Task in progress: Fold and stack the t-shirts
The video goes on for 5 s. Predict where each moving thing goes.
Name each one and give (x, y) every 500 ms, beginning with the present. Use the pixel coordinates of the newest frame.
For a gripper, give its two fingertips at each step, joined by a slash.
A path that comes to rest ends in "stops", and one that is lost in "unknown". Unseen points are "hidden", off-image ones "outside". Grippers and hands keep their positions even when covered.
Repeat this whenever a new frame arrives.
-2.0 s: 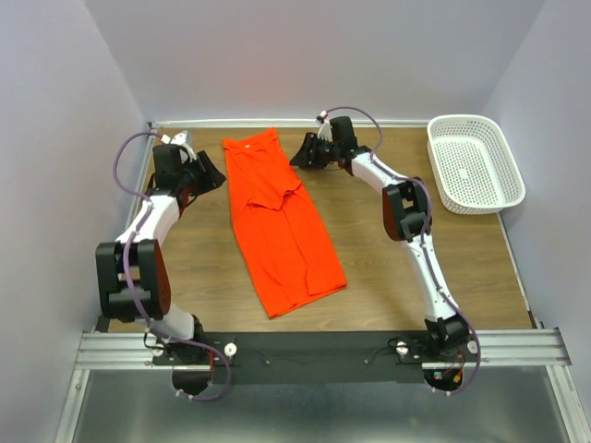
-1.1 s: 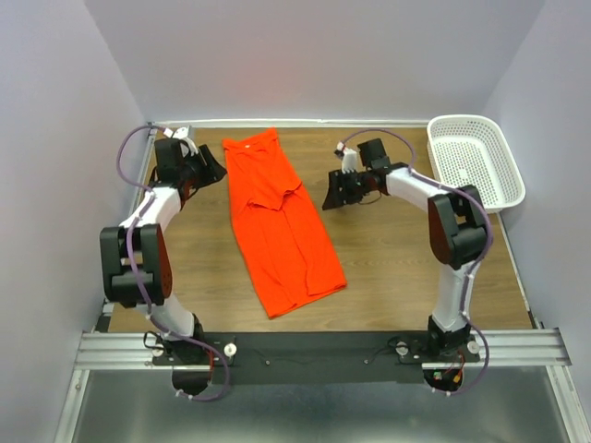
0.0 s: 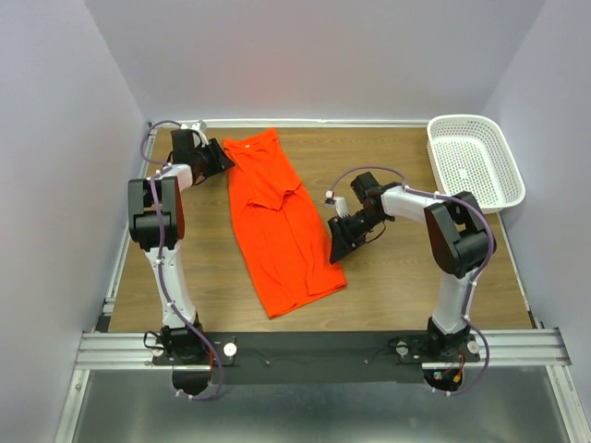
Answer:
orange t-shirt: (280, 226) (280, 226) (280, 226) (280, 226) (284, 229) (293, 233) stops
robot's left gripper: (223, 167)/(233, 163) (221, 168)/(231, 164) (227, 167)/(230, 166) (229, 167)/(229, 167) (214, 185)/(214, 185) (211, 203)/(211, 203) (192, 169)/(205, 167) (196, 163)/(210, 166) (205, 174)/(216, 179) (212, 173)/(222, 179) (213, 178)/(222, 183)
robot's right gripper: (330, 262)/(337, 258) (332, 263)/(335, 261) (333, 264)/(333, 264) (334, 263)/(334, 263) (352, 253)/(352, 253) (371, 238)/(372, 238) (360, 222)/(366, 216) (357, 232)/(358, 226) (357, 249)/(357, 241) stops

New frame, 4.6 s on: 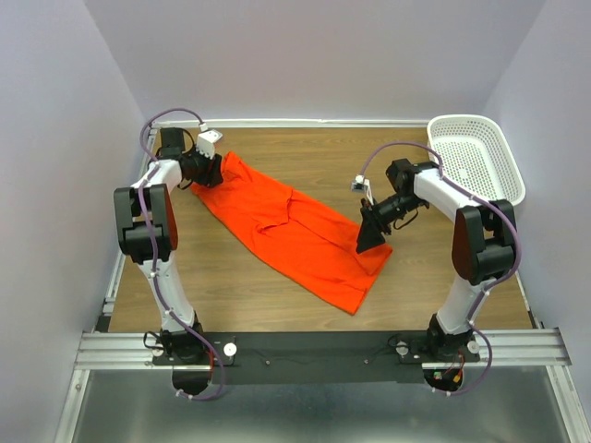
robot's left gripper: (213, 174)/(222, 180) (212, 180)/(221, 185) (207, 181)/(216, 186) (211, 184)/(211, 184) (203, 185)/(203, 185) (193, 190)/(193, 190) (189, 194)/(189, 194) (188, 192)/(188, 192) (188, 192)/(188, 192) (185, 192)/(185, 192) (182, 197)/(183, 197)
robot's right gripper: (356, 251)/(357, 243) (356, 252)/(357, 244) (357, 253)/(357, 245) (357, 253)/(357, 245) (357, 252)/(358, 244) (358, 252)/(358, 244) (352, 288)/(350, 274) (348, 316)/(346, 295) (343, 307)/(343, 302) (347, 303)/(347, 303) (351, 311)/(349, 300)

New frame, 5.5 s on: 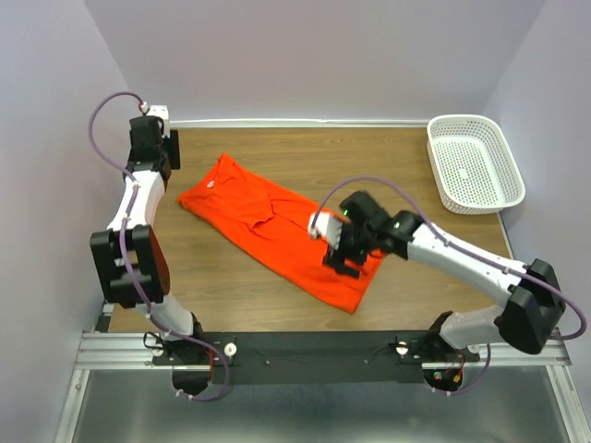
robot's left gripper: (146, 158)/(169, 158) (214, 153)/(228, 152) (216, 150)/(229, 148) (221, 157)/(230, 156) (219, 157)/(228, 155) (221, 160)/(230, 159) (223, 160)/(230, 159) (223, 160)/(223, 160) (219, 159)/(219, 159) (225, 156)/(226, 156) (225, 152)/(230, 149)
robot's right gripper: (337, 273)/(342, 246) (344, 226)/(354, 213) (346, 225)/(356, 214) (359, 232)/(371, 221) (374, 246)/(384, 237) (380, 249)/(384, 245) (381, 248)/(383, 246) (385, 245)/(385, 245) (392, 249)/(392, 249) stops

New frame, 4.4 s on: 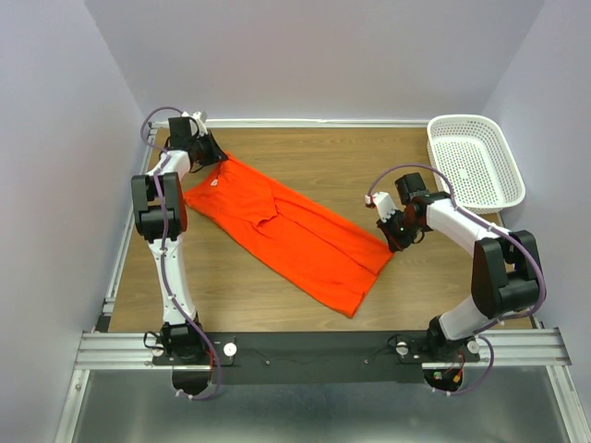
orange t-shirt: (290, 236) (290, 236) (291, 236) (292, 235) (294, 234) (294, 234) (294, 234) (294, 234) (293, 233) (291, 230) (281, 220)
robot's left gripper: (225, 157)/(225, 157) (225, 152)/(230, 150) (227, 153)/(229, 152) (228, 151)/(228, 151) (225, 149)/(230, 145) (172, 132)/(192, 120) (183, 226)/(196, 207) (190, 208)/(198, 195) (192, 202)/(199, 191) (199, 187)/(199, 187) (208, 145)/(209, 144)
robot's right gripper: (392, 249)/(392, 249) (392, 249)/(392, 249) (392, 249)/(392, 249) (395, 250)/(395, 250) (393, 255)/(399, 249) (387, 247)/(404, 231) (357, 231)/(368, 211) (357, 237)/(365, 216) stops

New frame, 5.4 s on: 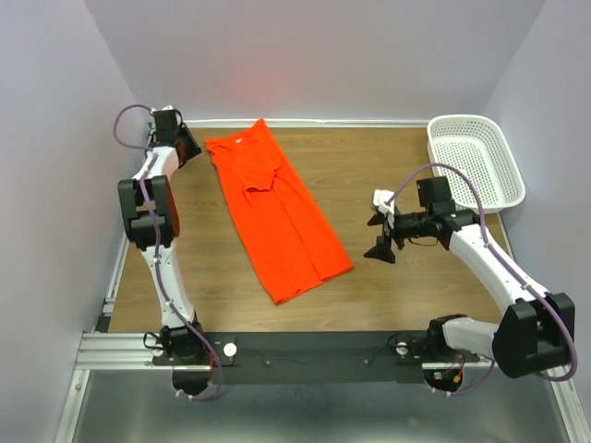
orange t-shirt: (275, 213) (275, 213) (275, 213) (275, 213) (275, 213) (275, 213) (275, 213) (276, 213) (280, 214) (285, 216) (288, 217)
robot's left gripper: (192, 153)/(197, 150) (168, 152)/(172, 150) (186, 172)/(223, 188) (241, 183)/(271, 203) (279, 232)/(294, 261) (296, 253)/(303, 278) (300, 217)/(319, 240) (293, 263)/(313, 275) (293, 308)/(313, 320) (300, 297)/(318, 309) (314, 296)/(327, 306)
robot's right gripper: (364, 254)/(367, 225) (365, 275)/(357, 245) (356, 284)/(346, 268) (348, 284)/(338, 268) (351, 281)/(342, 264) (346, 277)/(339, 264) (342, 270)/(341, 267) (343, 267)/(343, 267) (357, 266)/(357, 266) (371, 264)/(371, 264) (372, 266)/(372, 266)

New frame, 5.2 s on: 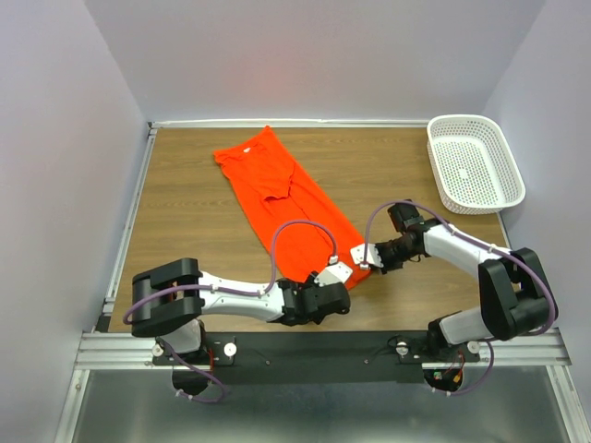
orange t-shirt: (290, 217) (292, 218) (292, 217) (291, 211) (288, 207) (284, 204) stops
robot's left gripper: (310, 299)/(321, 308) (323, 304)/(323, 304) (332, 311)/(332, 311) (306, 252)/(306, 252) (279, 227)/(279, 227) (265, 221)/(265, 221) (262, 218)/(262, 218) (259, 219)/(259, 219) (256, 216)/(256, 216) (227, 199)/(248, 196) (280, 226)/(300, 231)
robot's right gripper: (372, 268)/(372, 268) (374, 269)/(374, 269) (363, 245)/(363, 245) (348, 218)/(348, 218) (325, 195)/(325, 195) (312, 187)/(312, 187) (309, 186)/(309, 186) (306, 183)/(306, 183) (304, 182)/(304, 182) (299, 173)/(309, 157) (337, 227)/(330, 203)

